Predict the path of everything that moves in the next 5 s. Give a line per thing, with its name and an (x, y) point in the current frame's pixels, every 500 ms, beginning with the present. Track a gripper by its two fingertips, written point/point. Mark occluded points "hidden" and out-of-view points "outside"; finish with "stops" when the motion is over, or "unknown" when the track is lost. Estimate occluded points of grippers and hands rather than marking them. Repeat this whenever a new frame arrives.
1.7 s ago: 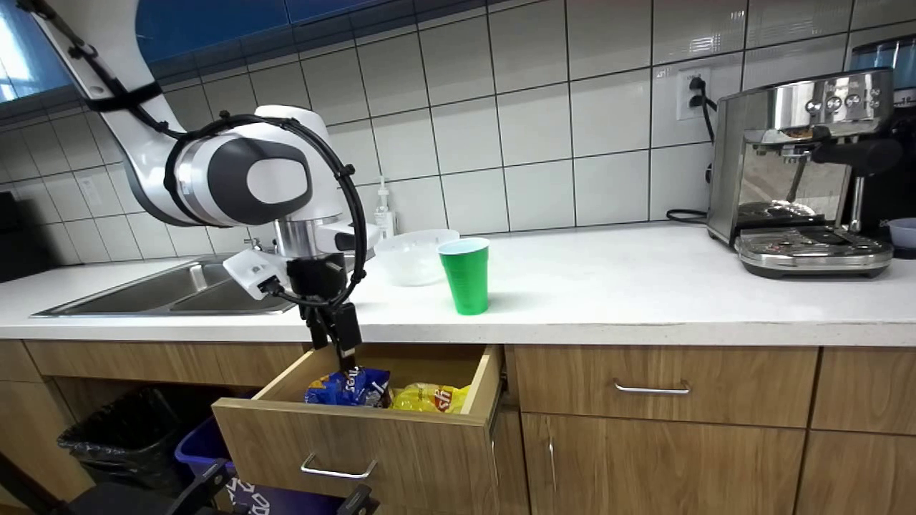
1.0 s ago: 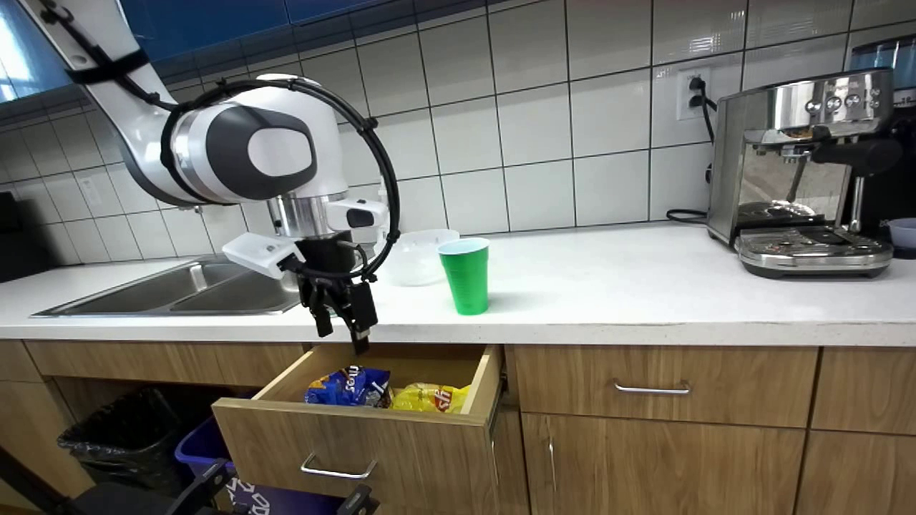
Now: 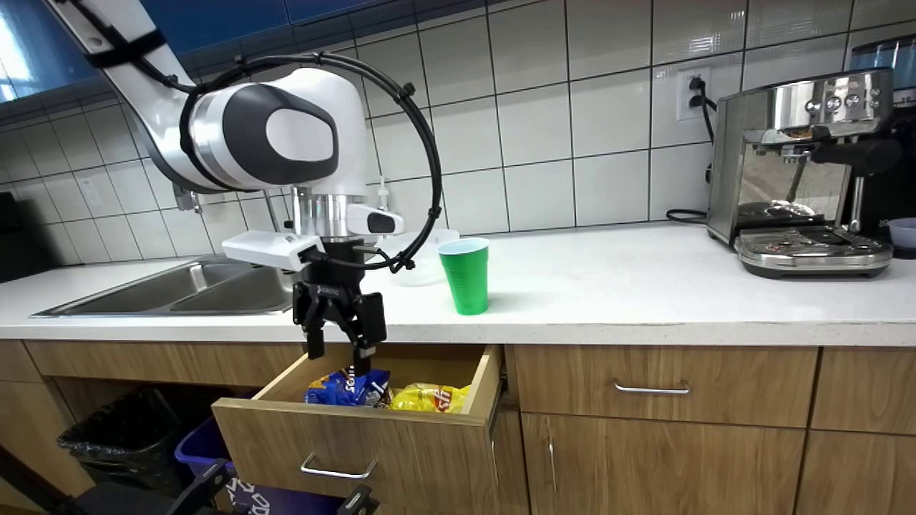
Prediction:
wooden drawer with metal handle: (369, 429) (369, 429) (369, 429) (369, 429) (369, 429) (370, 428) (374, 424) (377, 420) stops
blue chip bag: (348, 391) (348, 391) (348, 391) (348, 391) (348, 391) (349, 390) (354, 385) (358, 382) stops
gripper: (363, 373)/(317, 359) (357, 384)/(307, 372) (352, 412)/(300, 400) (344, 447)/(290, 436) (345, 470)/(290, 459) (348, 469)/(293, 462) (355, 458)/(299, 453) (367, 446)/(312, 441) (373, 438)/(320, 433) stops

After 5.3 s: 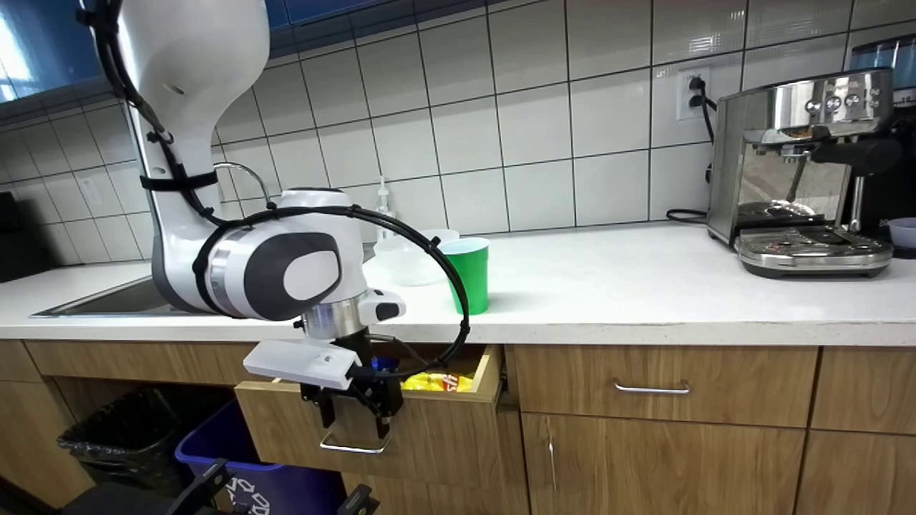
wooden drawer with metal handle: (381, 413) (385, 408) (389, 403) (394, 397) (398, 391) (402, 385) stops
gripper: (382, 433)/(330, 425) (389, 418)/(338, 412) (397, 410)/(346, 409) (405, 400)/(356, 400) (413, 389)/(366, 389) (421, 378)/(376, 378) (423, 375)/(379, 375) (425, 376)/(380, 374) (418, 388)/(372, 385) (401, 386)/(353, 381) (389, 344)/(342, 339)

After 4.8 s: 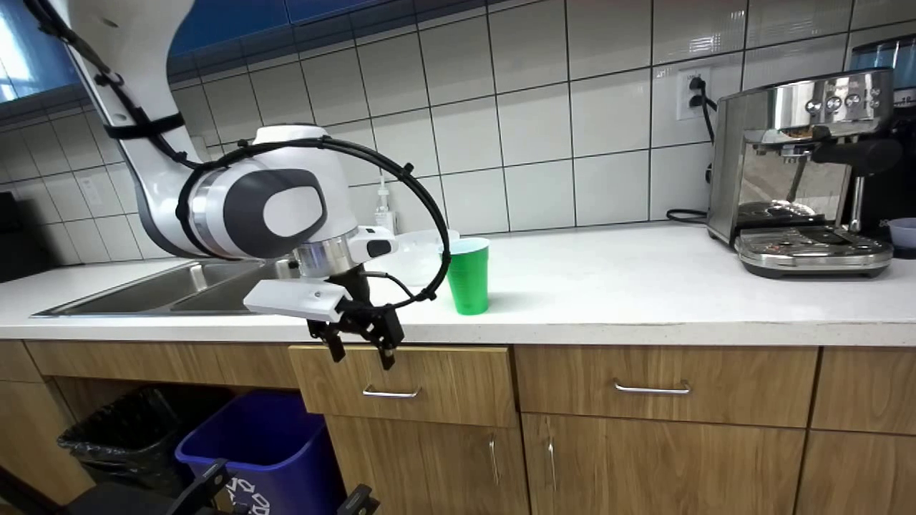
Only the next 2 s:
gripper: (388, 365)/(340, 360) (380, 325)/(333, 320) (375, 285)/(326, 282) (373, 275)/(322, 272) (373, 275)/(322, 272)

